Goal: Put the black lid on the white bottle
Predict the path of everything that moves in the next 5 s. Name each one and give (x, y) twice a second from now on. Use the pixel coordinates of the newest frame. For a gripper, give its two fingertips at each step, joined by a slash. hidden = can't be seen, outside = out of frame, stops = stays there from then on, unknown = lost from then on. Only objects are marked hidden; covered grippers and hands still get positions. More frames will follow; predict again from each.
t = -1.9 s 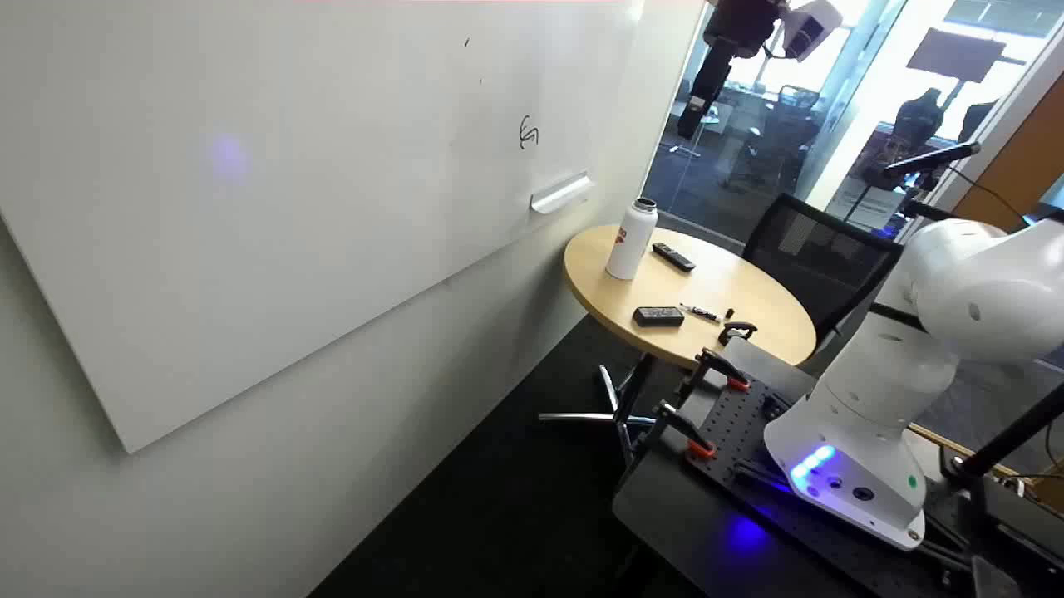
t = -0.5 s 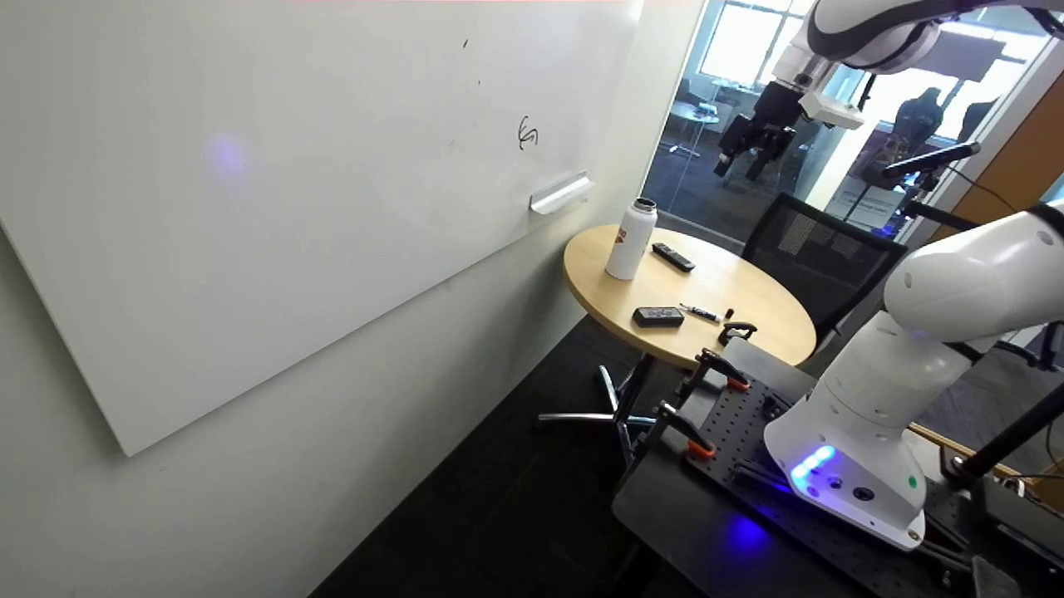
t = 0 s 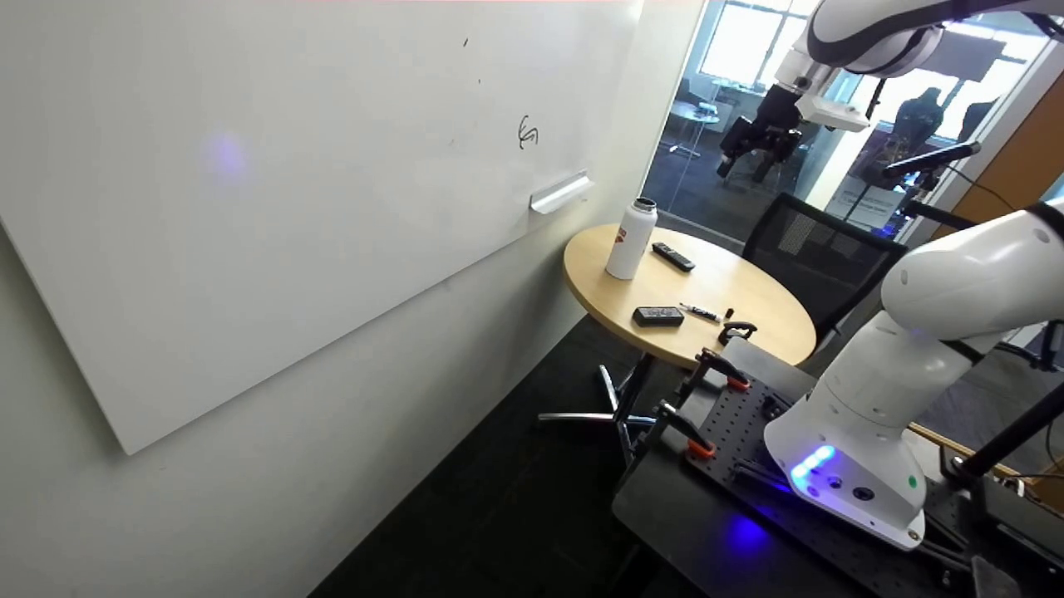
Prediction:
gripper: (753, 179)/(721, 175) (756, 205)/(718, 198) (795, 247)/(754, 236) (795, 248)/(754, 235) (793, 277)/(759, 256) (779, 294)/(754, 271) (777, 291)/(756, 265) (765, 317)/(744, 292) (763, 326)/(741, 302) (756, 329)/(734, 305) (753, 334)/(732, 311)

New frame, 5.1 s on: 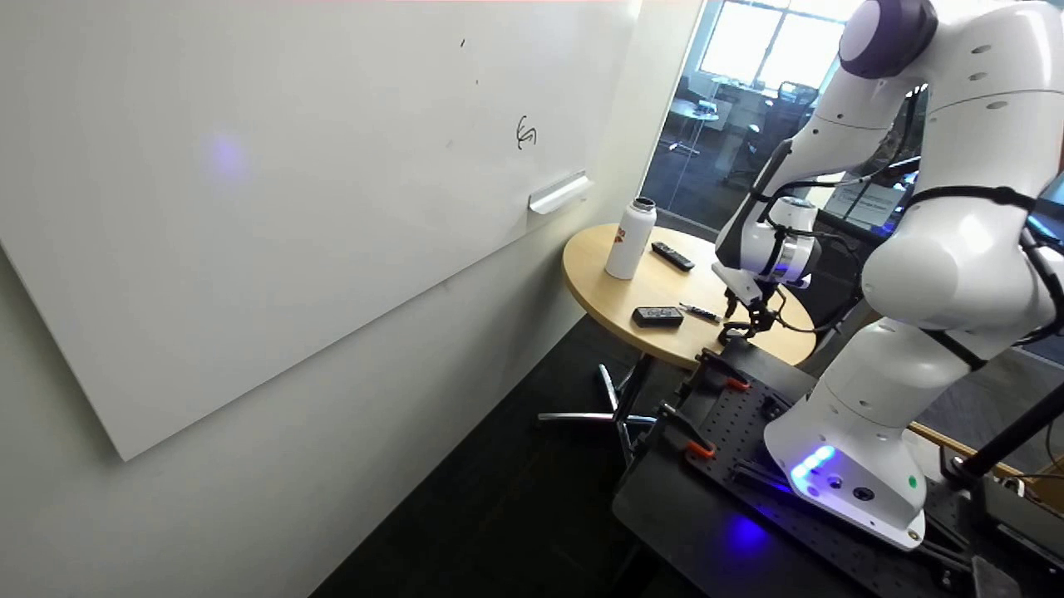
black bottle lid: (737, 334) (735, 330) (732, 322) (727, 287) (721, 252) (718, 232) (708, 201) (694, 196) (676, 192) (661, 192) (653, 193)
gripper: (751, 335)/(731, 314) (740, 334)/(733, 326) (740, 320)/(737, 318) (733, 274)/(730, 271) (725, 241)/(722, 238) (725, 235)/(722, 232) (712, 200)/(709, 198) (697, 196)/(694, 194) (683, 193)/(679, 191) (664, 191)/(661, 189) (658, 191)/(654, 189)

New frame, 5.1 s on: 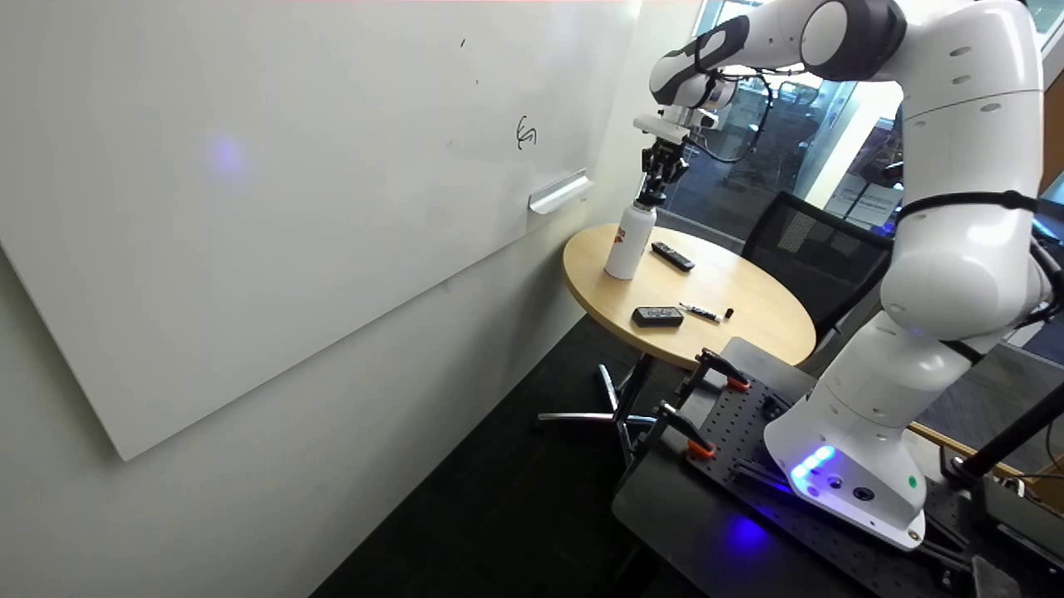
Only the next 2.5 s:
gripper: (656, 191)/(653, 190) (650, 192)/(647, 190) (648, 192)/(645, 190) (653, 194)/(641, 188) (664, 187)/(639, 173) (692, 163)/(660, 151)

